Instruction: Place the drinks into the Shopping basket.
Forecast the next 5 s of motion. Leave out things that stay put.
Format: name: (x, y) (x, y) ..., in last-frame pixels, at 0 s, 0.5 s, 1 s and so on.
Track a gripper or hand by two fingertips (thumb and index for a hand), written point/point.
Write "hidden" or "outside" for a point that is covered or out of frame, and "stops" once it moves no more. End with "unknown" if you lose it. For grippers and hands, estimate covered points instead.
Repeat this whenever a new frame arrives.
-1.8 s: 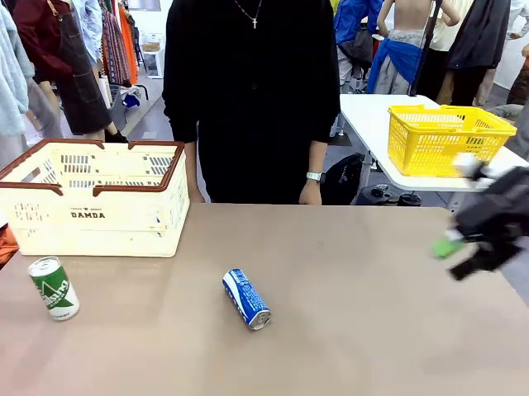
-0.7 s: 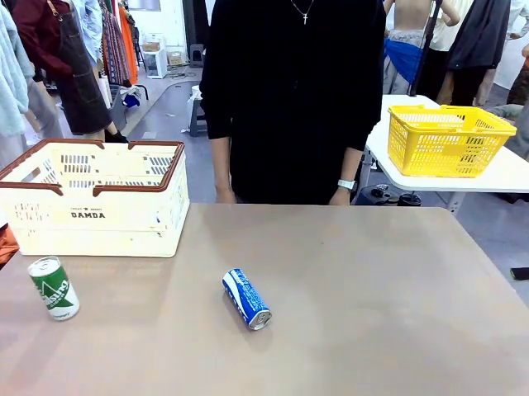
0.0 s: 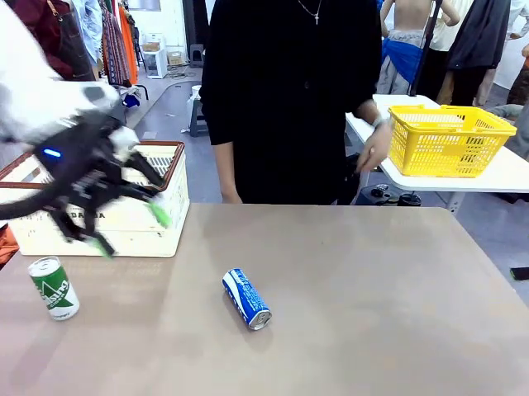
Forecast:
blue drink can: (246, 299) (246, 299) (246, 299) (246, 299) (246, 299) (246, 299) (246, 299) (244, 294) (241, 286) (222, 277) (136, 266)
green and white soda can: hidden hidden hidden hidden (424, 196) (399, 217) (391, 224) stops
hand on the left: (243, 211)/(238, 223) (244, 213)/(239, 225) outside outside outside outside outside outside outside outside (214, 210)/(208, 221)
hand on the right: (357, 169)/(364, 173) (431, 146)/(443, 147) (451, 149)/(466, 149) (435, 170)/(451, 168) (419, 190)/(436, 188) (388, 218)/(409, 218) (380, 226)/(406, 225) (373, 220)/(396, 219) (360, 210)/(376, 211) (341, 203)/(352, 207) (302, 207)/(310, 219)
robot's left gripper: (169, 227)/(118, 256) (256, 285)/(208, 306) (252, 271)/(204, 293) (268, 268)/(227, 275) (267, 266)/(227, 279) (262, 277)/(225, 293) (260, 293)/(224, 307) (257, 296)/(231, 305) (252, 293)/(231, 301) (239, 269)/(213, 272) (171, 269)/(146, 262)

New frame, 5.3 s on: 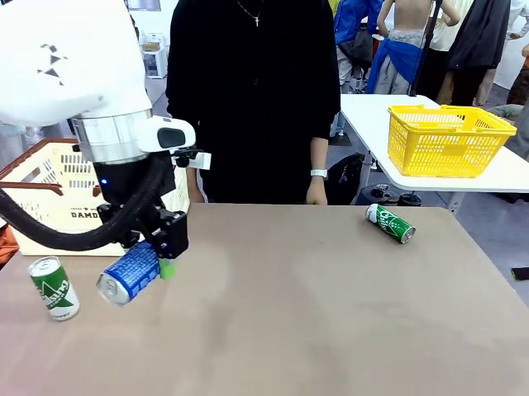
blue drink can: (133, 271) (120, 216) (114, 176) (110, 150) (113, 149) (129, 158) (130, 173) (131, 185) (143, 215) stops
hand on the left: (205, 210)/(199, 221) (204, 210)/(198, 221) (208, 209)/(203, 221) (218, 209)/(213, 221) (239, 208)/(233, 219) (232, 208)/(226, 219) (233, 209)/(226, 221) (234, 210)/(227, 222) (241, 211)/(234, 223) (249, 210)/(243, 221) (258, 208)/(251, 220)
hand on the right: (307, 205)/(314, 216) (306, 207)/(313, 219) (306, 207)/(314, 219) (314, 206)/(321, 218) (326, 207)/(333, 219) (326, 207)/(334, 219) (327, 209)/(334, 220) (328, 210)/(336, 221) (332, 210)/(340, 221) (342, 210)/(349, 222) (350, 210)/(357, 221)
robot's left gripper: (169, 275)/(145, 267) (153, 231)/(129, 225) (126, 154)/(103, 152) (129, 158)/(107, 154) (133, 155)/(111, 153) (142, 164)/(122, 165) (143, 184)/(124, 182) (142, 193)/(123, 191) (149, 189)/(116, 186) (149, 170)/(115, 172) (62, 112)/(41, 140)

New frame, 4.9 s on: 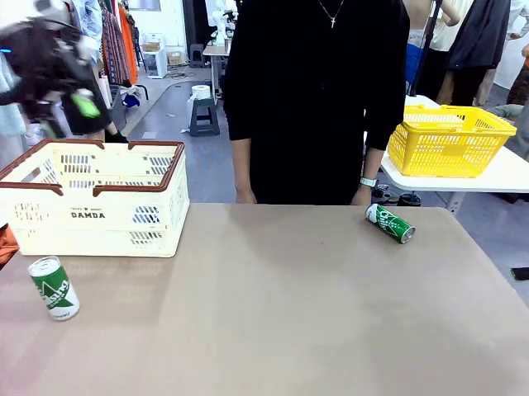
hand on the left: (256, 209)/(250, 220) (265, 206)/(258, 218) (268, 203)/(262, 215) (261, 202)/(255, 214) (252, 204)/(246, 216) (247, 206)/(241, 218) (244, 208)/(237, 221) stops
hand on the right: (350, 210)/(356, 222) (351, 206)/(358, 215) (353, 205)/(360, 213) (351, 207)/(356, 218) (337, 209)/(344, 221) (333, 209)/(340, 220) (332, 208)/(340, 220) (331, 209)/(338, 220) stops
robot's left gripper: (93, 118)/(66, 139) outside outside outside outside outside (29, 248)/outside (31, 249)/outside (58, 259)/(18, 261) (67, 266)/(28, 268) (71, 275)/(32, 275)

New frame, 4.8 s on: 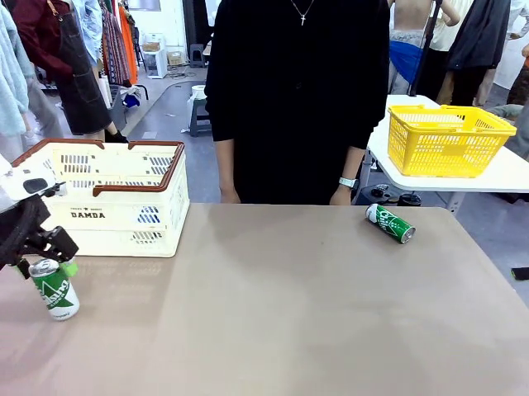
green and white soda can: (54, 288) (53, 289) (49, 257) (44, 205) (39, 152) (53, 140) (71, 138) (83, 153) (91, 187) (93, 201) (98, 220)
hand on the left: (241, 210)/(234, 222) (240, 209)/(233, 221) (236, 209)/(229, 221) (229, 209)/(223, 221) (223, 209)/(217, 221) (224, 208)/(218, 221) stops
hand on the right: (328, 210)/(336, 221) (327, 210)/(334, 221) (323, 210)/(330, 222) (317, 211)/(324, 223) (310, 212)/(317, 223) (312, 211)/(319, 222) (315, 210)/(323, 221) (319, 209)/(327, 220) (319, 209)/(327, 220) (316, 209)/(324, 220) (315, 209)/(322, 220)
robot's left gripper: (69, 273)/(31, 274) (70, 279)/(35, 277) (63, 286)/(39, 285) (57, 278)/(32, 278) (40, 152)/(14, 152) (89, 117)/(67, 117) (93, 129)/(71, 130) (95, 150)/(74, 149) (104, 188)/(85, 186) (106, 199)/(86, 198) (108, 198)/(80, 196)

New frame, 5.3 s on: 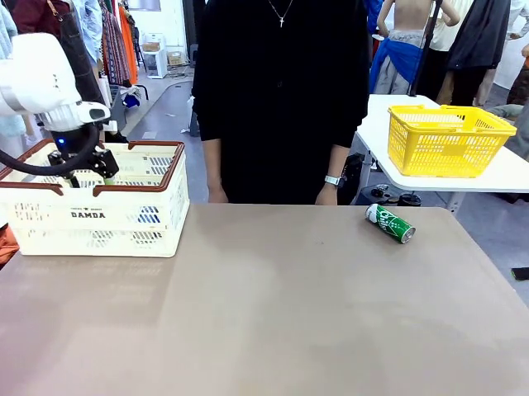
hand on the left: (228, 208)/(222, 220) (230, 208)/(224, 220) (232, 208)/(226, 220) (235, 207)/(228, 219) (238, 207)/(231, 219) (242, 207)/(235, 219) stops
hand on the right: (314, 209)/(322, 220) (316, 208)/(324, 219) (319, 207)/(326, 219) (323, 207)/(331, 219) (327, 208)/(335, 219) (330, 209)/(337, 220) stops
robot's left gripper: (110, 190)/(78, 190) (88, 132)/(63, 143) (8, 129)/(12, 169) (8, 121)/(15, 166) outside/(5, 168) stops
robot's right gripper: (514, 275)/outside (514, 275)/outside (514, 275)/outside (514, 275)/outside (514, 275)/outside (514, 275)/outside (512, 275)/(527, 241) (466, 240)/(441, 226) (473, 242)/(439, 238) (453, 212)/(423, 214) (424, 207)/(397, 208)

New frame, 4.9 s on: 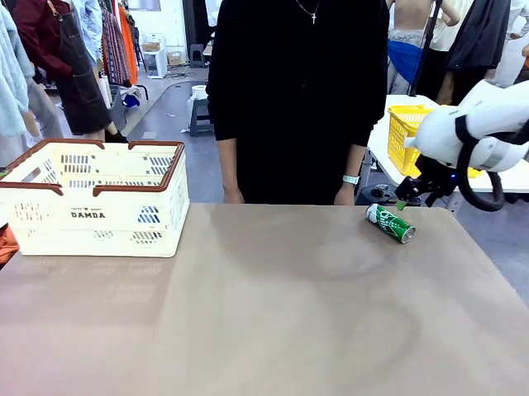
green and white soda can: (391, 224) (391, 224) (391, 224) (391, 224) (392, 223) (395, 221) (403, 221) (415, 221) (420, 240) (406, 252) (380, 253)
robot's right gripper: (428, 205)/(401, 207) (420, 213)/(391, 210) (410, 212)/(386, 217) (405, 211)/(386, 221) (401, 215)/(383, 226) (395, 217)/(384, 224) (395, 218)/(384, 225) (414, 222)/(399, 226) (423, 250)/(404, 253) (419, 252)/(401, 255) (326, 254)/(302, 254)

